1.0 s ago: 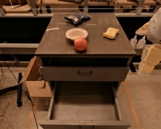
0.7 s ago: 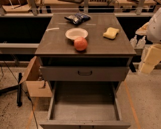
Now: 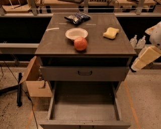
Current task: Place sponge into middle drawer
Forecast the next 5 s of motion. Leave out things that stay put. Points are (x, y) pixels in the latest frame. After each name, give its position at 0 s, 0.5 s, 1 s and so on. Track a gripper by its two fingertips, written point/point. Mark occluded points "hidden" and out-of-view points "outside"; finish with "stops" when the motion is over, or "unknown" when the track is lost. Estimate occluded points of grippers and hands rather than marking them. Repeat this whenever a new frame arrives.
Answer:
robot gripper: (134, 69)/(133, 65) (128, 64)/(130, 61) (121, 61)/(124, 57) (118, 52)/(121, 49) (115, 46)/(118, 45) (112, 44)/(115, 43) (109, 44)/(112, 42) (105, 42)/(108, 41) (101, 40)/(104, 39) (97, 37)/(100, 36) (93, 34)/(96, 33)

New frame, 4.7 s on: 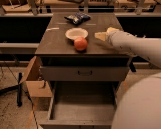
yellow sponge: (111, 33) (111, 33) (111, 33) (111, 33) (111, 33) (111, 33) (111, 34) (111, 35) (108, 38) (113, 40) (112, 43)
robot gripper: (95, 35)/(98, 34) (92, 33)/(96, 32) (92, 33)/(99, 32) (95, 34)/(106, 32) (101, 34)/(115, 32) (102, 33)/(116, 32) (105, 33)/(116, 32) (106, 35)/(115, 33) (104, 38)/(112, 35) (109, 40)/(116, 37) (109, 44)/(114, 40)

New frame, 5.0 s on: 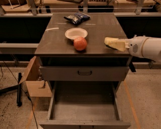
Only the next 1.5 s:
yellow sponge: (112, 43) (108, 42) (104, 41) (102, 41)
robot gripper: (109, 44)/(114, 40) (105, 43)/(111, 39) (101, 42)/(107, 39) (98, 42)/(105, 38)

